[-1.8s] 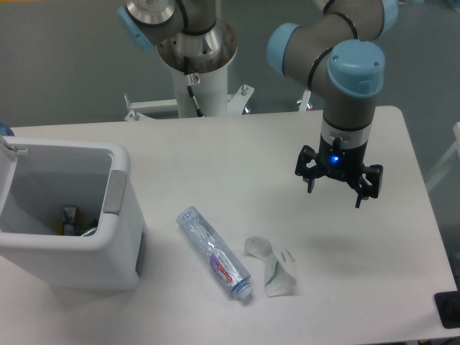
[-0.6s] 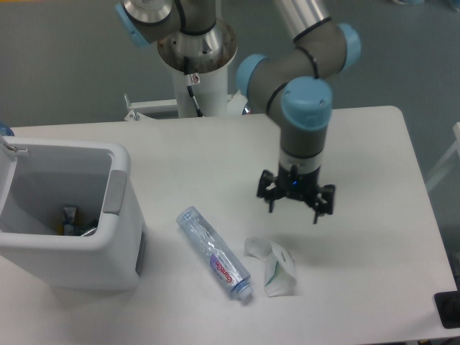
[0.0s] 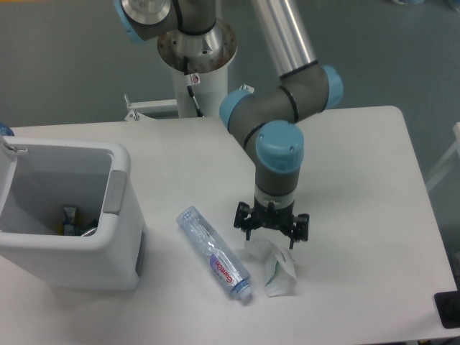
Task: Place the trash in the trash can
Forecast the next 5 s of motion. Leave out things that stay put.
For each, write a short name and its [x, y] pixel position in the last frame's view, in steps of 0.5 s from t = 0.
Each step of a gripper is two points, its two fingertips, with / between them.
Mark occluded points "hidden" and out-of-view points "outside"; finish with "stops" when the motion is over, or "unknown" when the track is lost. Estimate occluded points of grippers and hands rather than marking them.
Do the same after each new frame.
crumpled white wrapper: [275, 265] [267, 275] [263, 288] [249, 293] [194, 283] [79, 236] [48, 206] hidden hidden hidden hidden
black two-finger gripper: [247, 240]/[291, 249] [257, 256]/[273, 259] [268, 268]/[275, 269] [258, 275]/[263, 276] [210, 265]/[214, 266] [104, 224]/[109, 225] [63, 194]/[68, 195] [27, 167]/[79, 184] [124, 233]/[183, 237] [177, 284]/[231, 282] [194, 302]/[241, 295]

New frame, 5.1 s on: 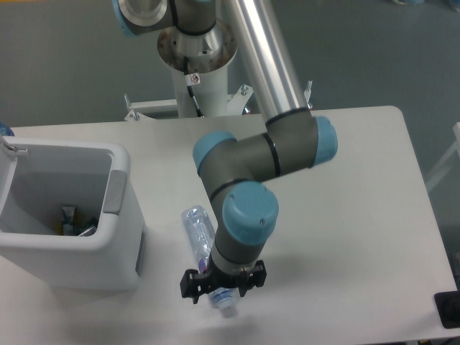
clear plastic bottle: [208, 258] hidden hidden hidden [200, 250] [205, 247] [193, 227] [113, 209] [40, 201] [68, 197] [83, 234]
black two-finger gripper: [195, 303]/[242, 296] [201, 308]/[240, 303] [207, 310]/[233, 309] [209, 311]/[225, 313] [203, 315]/[223, 313] [205, 311]/[231, 311] [178, 283]/[210, 289] [76, 256]/[110, 270] [0, 239]/[11, 259] [0, 229]/[18, 257] [86, 234]/[166, 269]

